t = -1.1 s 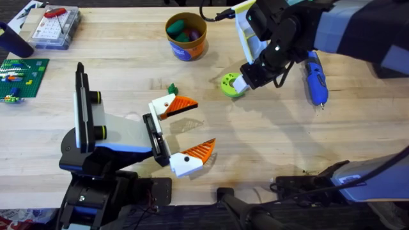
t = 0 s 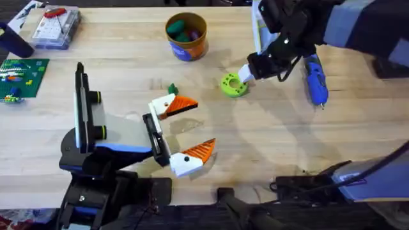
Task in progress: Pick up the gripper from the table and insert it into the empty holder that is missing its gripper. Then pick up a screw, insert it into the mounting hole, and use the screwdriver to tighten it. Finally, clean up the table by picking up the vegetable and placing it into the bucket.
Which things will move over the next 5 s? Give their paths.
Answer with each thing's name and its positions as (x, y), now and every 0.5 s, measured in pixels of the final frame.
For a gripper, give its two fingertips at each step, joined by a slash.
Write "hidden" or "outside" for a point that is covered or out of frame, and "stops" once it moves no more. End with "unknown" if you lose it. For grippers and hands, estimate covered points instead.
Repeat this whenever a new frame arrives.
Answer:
robot's right gripper: (248, 80)/(259, 77) (246, 82)/(257, 79) (245, 83)/(255, 80) (245, 83)/(255, 80) (245, 84)/(255, 81) (244, 84)/(250, 82) (247, 83)/(247, 83) (247, 83)/(247, 83) (251, 87)/(251, 87) (271, 57)/(271, 57) (271, 52)/(271, 52)

